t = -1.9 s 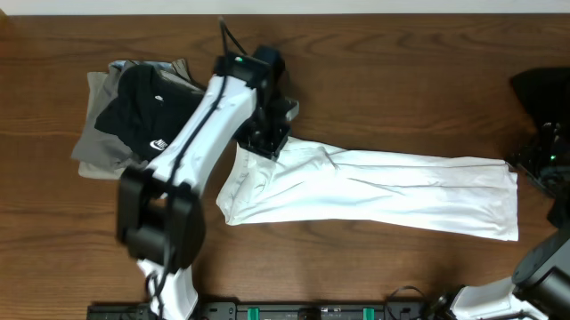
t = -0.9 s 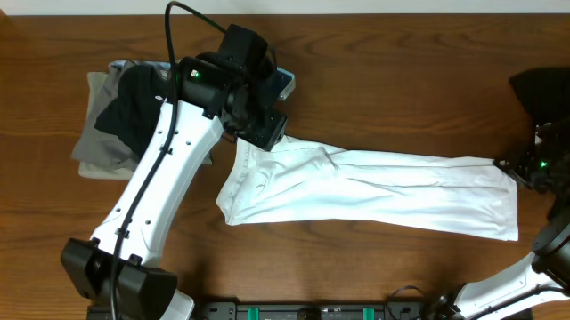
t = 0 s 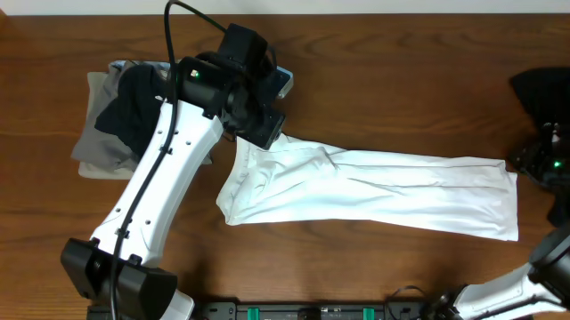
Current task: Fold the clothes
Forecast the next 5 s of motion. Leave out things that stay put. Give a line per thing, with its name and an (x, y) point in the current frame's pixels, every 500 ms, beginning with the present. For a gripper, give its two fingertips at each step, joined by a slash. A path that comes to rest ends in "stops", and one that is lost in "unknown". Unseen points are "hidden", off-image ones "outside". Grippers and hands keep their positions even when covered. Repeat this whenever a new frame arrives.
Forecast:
white shirt: (363, 188) (363, 188) (363, 188) (363, 189) (363, 189) (363, 189) (362, 189) (380, 183) (378, 179) (362, 181) (354, 181)
robot's left gripper: (259, 124)/(279, 135) (259, 124)/(279, 135) (259, 124)/(279, 135) (259, 121)/(281, 134) (259, 120)/(282, 133) (259, 119)/(282, 132) (259, 119)/(282, 132) (256, 118)/(279, 132) (247, 115)/(272, 130) (236, 112)/(265, 130) (236, 112)/(266, 130)
robot's right gripper: (507, 157)/(519, 168) (493, 166)/(501, 172) (495, 180)/(495, 180) (525, 182)/(525, 182) (527, 190)/(534, 196) (502, 187)/(521, 203) (493, 189)/(502, 196) (518, 178)/(518, 178) (498, 129)/(498, 129) (413, 159)/(413, 159) (368, 171)/(378, 170)

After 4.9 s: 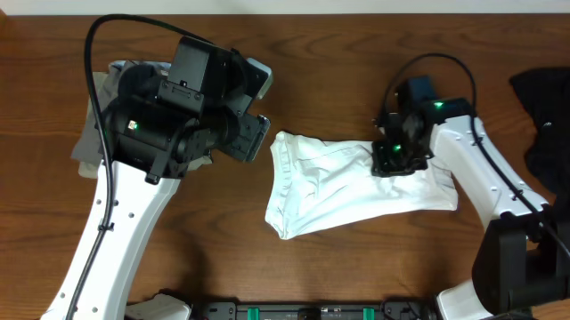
robot's left gripper: (236, 112)/(265, 130) (236, 112)/(266, 130) (236, 109)/(266, 128) (237, 106)/(268, 125) (237, 106)/(268, 125) (235, 105)/(269, 125) (235, 102)/(271, 123) (235, 101)/(271, 123) (235, 101)/(271, 123) (235, 102)/(271, 124) (235, 142)/(276, 156)
robot's right gripper: (372, 172)/(380, 172) (408, 150)/(423, 153) (406, 158)/(412, 159) (384, 189)/(387, 189) (382, 178)/(391, 178) (366, 182)/(382, 176) (373, 179)/(373, 179) (375, 143)/(375, 143) (362, 143)/(376, 140) (415, 147)/(438, 153) (414, 163)/(434, 170)

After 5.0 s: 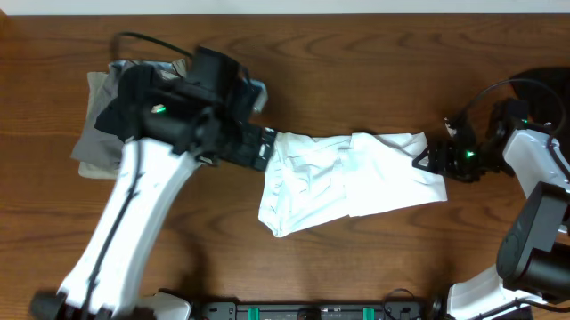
white shirt: (346, 178) (346, 178) (348, 178) (356, 179) (311, 167) (302, 165) stops
robot's left gripper: (235, 142)/(276, 156) (259, 176)/(294, 177) (275, 184)/(306, 180) (298, 188)/(301, 188) (259, 156)/(260, 156) (311, 159)/(314, 160) (334, 172)/(359, 190) (285, 123)/(315, 136) (227, 115)/(261, 120) (225, 118)/(259, 124) (224, 118)/(259, 124)
robot's right gripper: (414, 163)/(434, 170) (430, 151)/(448, 160) (436, 144)/(457, 150) (436, 144)/(457, 150) (436, 144)/(456, 150) (436, 145)/(456, 150) (436, 145)/(456, 150) (399, 147)/(416, 146) (306, 149)/(324, 136) (312, 157)/(312, 157) (349, 142)/(363, 139)

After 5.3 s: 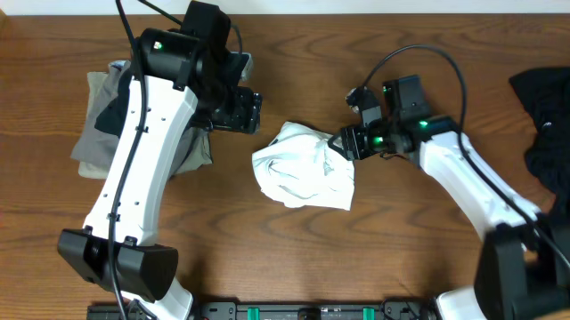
white shirt: (306, 166) (310, 166) (319, 163) (330, 159) (328, 159) (328, 159) (329, 158) (330, 158) (328, 158) (323, 167) (322, 167)
robot's left gripper: (224, 120)/(258, 125) (223, 120)/(258, 125) (222, 119)/(258, 125) (220, 121)/(259, 128) (231, 130)/(268, 136) (253, 151)/(285, 153) (264, 160)/(293, 163) (280, 182)/(308, 191) (285, 162)/(298, 169) (279, 185)/(281, 186) (269, 165)/(292, 178)
robot's right gripper: (329, 143)/(346, 138) (312, 160)/(320, 158) (368, 130)/(368, 130) (366, 142)/(377, 142) (345, 147)/(355, 145) (319, 190)/(320, 189) (353, 189)/(353, 189) (361, 185)/(361, 185) (362, 188)/(362, 188) (366, 193)/(378, 189) (335, 153)/(344, 150)

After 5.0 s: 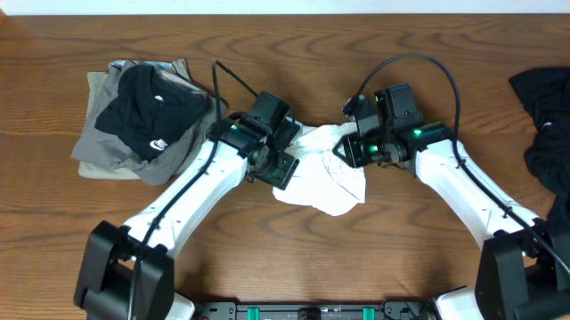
white shirt: (322, 167) (325, 168) (333, 170) (336, 172) (360, 180) (388, 172) (388, 172) (388, 171) (387, 171) stops
robot's left gripper: (270, 164)/(292, 177) (275, 176)/(285, 182) (271, 192)/(281, 198) (263, 130)/(278, 135) (264, 127)/(279, 131) (296, 135)/(312, 140) (293, 131)/(308, 135) (291, 132)/(309, 136) (297, 136)/(320, 142) (306, 146)/(334, 146) (325, 160)/(352, 152)
robot's right gripper: (334, 150)/(344, 147) (334, 151)/(337, 151) (350, 155)/(360, 156) (328, 159)/(335, 157) (372, 200)/(377, 199) (385, 175)/(394, 173) (360, 174)/(364, 174) (393, 219)/(393, 219) (391, 144)/(399, 144) (378, 172)/(378, 172) (384, 160)/(386, 160)

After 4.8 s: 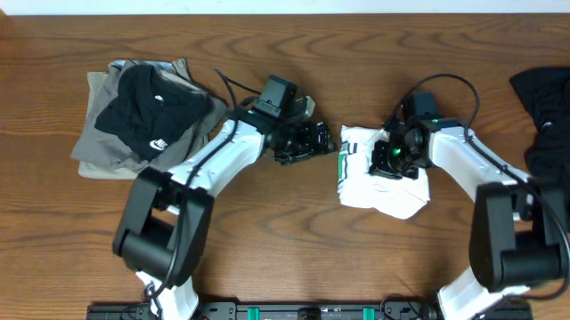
white shirt: (383, 171) (383, 171) (384, 171) (380, 183) (346, 148) (224, 90) (158, 94) (154, 103) stops
robot's left gripper: (313, 155)/(339, 149) (331, 174)/(357, 166) (341, 170)/(367, 163) (364, 177)/(371, 176) (341, 165)/(343, 165) (197, 75)/(199, 75) (118, 138)/(143, 122) (64, 106)/(91, 92) (137, 88)/(140, 88) (133, 102)/(164, 96) (142, 114)/(198, 128)
robot's right gripper: (371, 172)/(372, 172) (405, 154)/(408, 154) (402, 176)/(402, 176) (401, 176)/(401, 176) (414, 156)/(415, 156) (428, 133)/(428, 133) (427, 136)/(427, 136) (428, 130)/(428, 130) (427, 136)/(428, 136) (427, 132)/(429, 132) (423, 114)/(444, 109)

